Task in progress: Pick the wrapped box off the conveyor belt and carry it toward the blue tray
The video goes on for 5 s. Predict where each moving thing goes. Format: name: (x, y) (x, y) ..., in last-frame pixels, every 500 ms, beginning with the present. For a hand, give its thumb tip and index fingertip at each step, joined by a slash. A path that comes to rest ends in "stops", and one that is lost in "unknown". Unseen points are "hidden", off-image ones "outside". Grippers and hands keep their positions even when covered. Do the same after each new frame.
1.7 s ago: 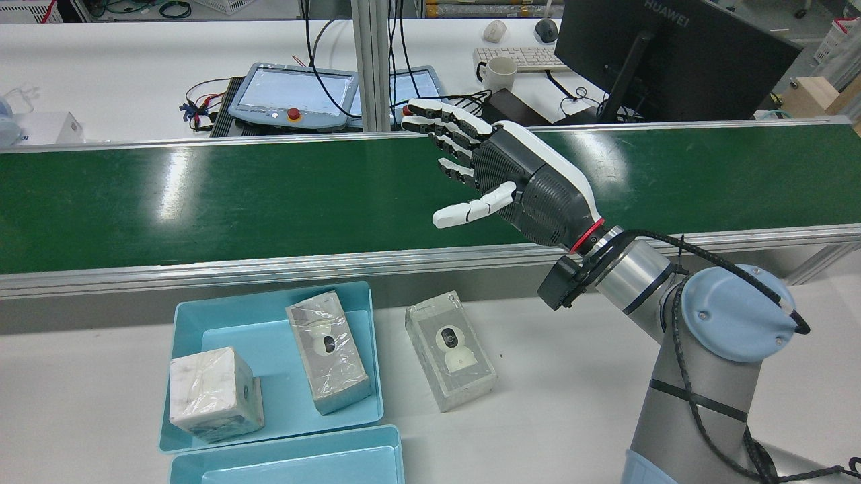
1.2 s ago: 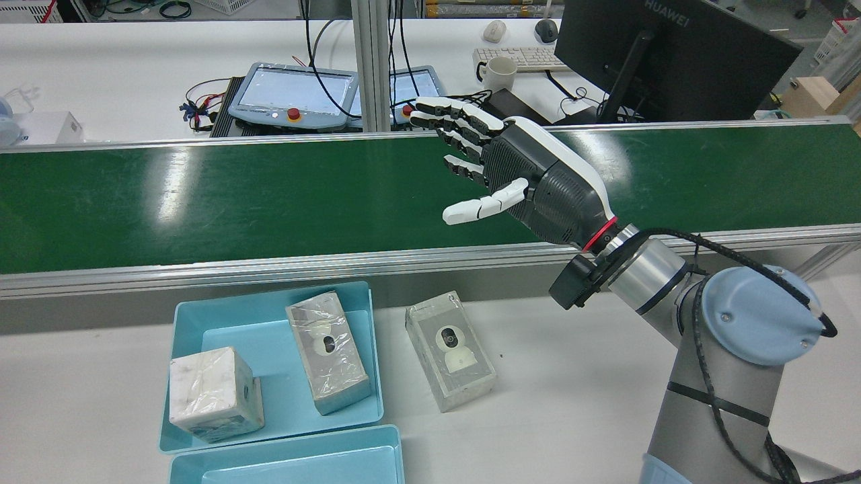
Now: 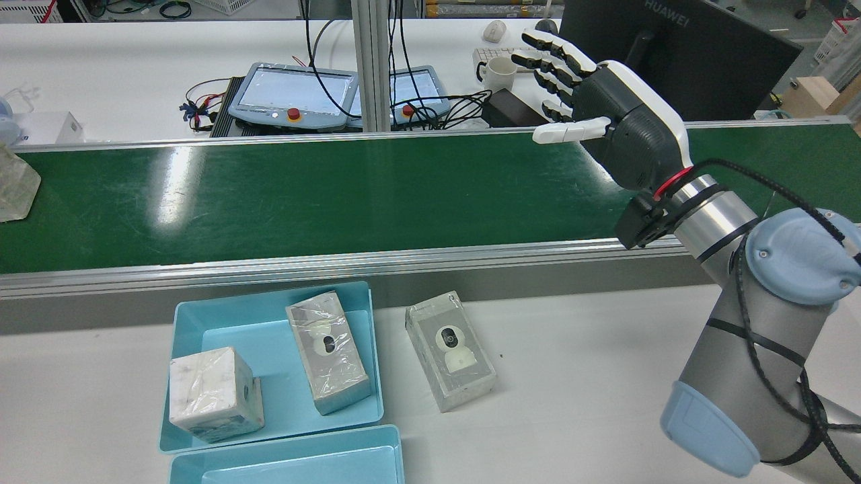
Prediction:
tall plastic-wrapped white box: (0, 167) (8, 161) (25, 160) (41, 159) (63, 158) (87, 157) (121, 155) (142, 153) (170, 153) (200, 151) (222, 151)
five-fingered robot hand: (535, 134)/(522, 36) (546, 118)/(541, 27) (531, 119)/(521, 30) (515, 121)/(501, 32) (501, 123)/(487, 38) (488, 125)/(477, 46) (456, 116)/(458, 36) (442, 95)/(447, 18) (435, 90)/(430, 28) (443, 116)/(442, 40) (448, 122)/(453, 39)

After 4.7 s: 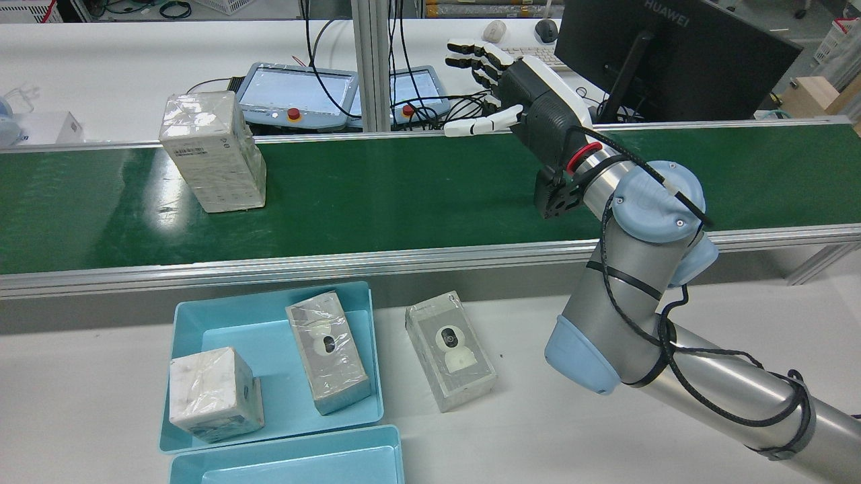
tall plastic-wrapped white box: (214, 151) (229, 151) (261, 150) (292, 148) (320, 147) (344, 146) (368, 145) (392, 145) (371, 179) (314, 241) (256, 302)
five-fingered robot hand: (447, 129)/(448, 46) (448, 118)/(454, 36) (434, 111)/(442, 34) (418, 124)/(424, 53) (406, 136)/(410, 70) (401, 138)/(404, 73) (396, 140)/(400, 76) (392, 145)/(401, 84) (361, 174)/(368, 110) (306, 225)/(308, 153) (252, 275)/(247, 195)

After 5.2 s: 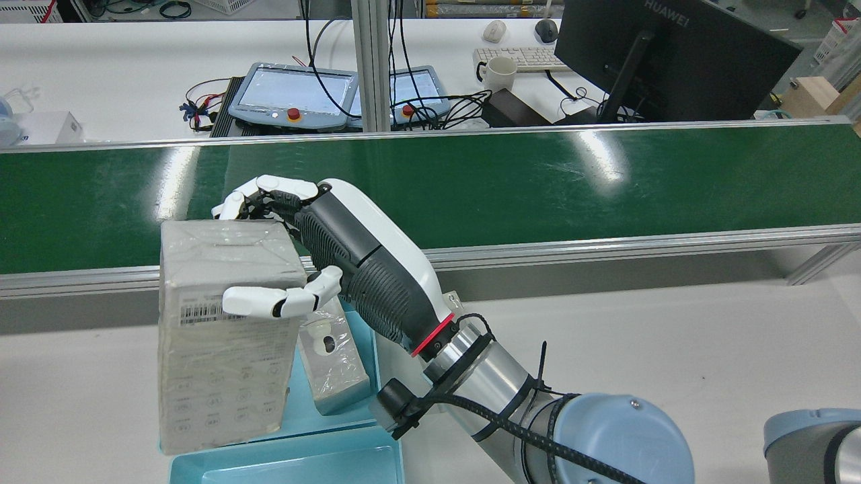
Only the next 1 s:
tall plastic-wrapped white box: (229, 332) (234, 377) (298, 427)
five-fingered robot hand: (226, 300)/(218, 215) (219, 448)/(203, 318) (197, 449)/(161, 247)

